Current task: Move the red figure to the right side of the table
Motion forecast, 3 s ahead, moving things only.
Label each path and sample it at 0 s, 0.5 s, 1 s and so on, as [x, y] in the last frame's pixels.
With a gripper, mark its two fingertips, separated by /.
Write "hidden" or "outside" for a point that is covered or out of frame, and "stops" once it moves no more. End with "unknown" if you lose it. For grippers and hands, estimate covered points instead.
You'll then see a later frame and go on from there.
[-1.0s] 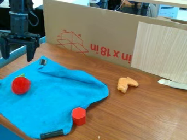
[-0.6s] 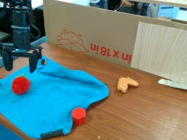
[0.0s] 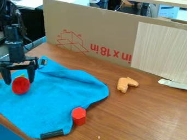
red plush strawberry: [21, 85] [21, 85] [20, 86] [33, 75] [73, 84] [104, 97] [134, 111]
black robot gripper: [8, 85]/[31, 83] [10, 89]/[31, 88] [12, 91]/[29, 90] [24, 81]/[43, 78] [64, 90]/[83, 87] [94, 104]/[113, 101] [124, 117]/[142, 115]

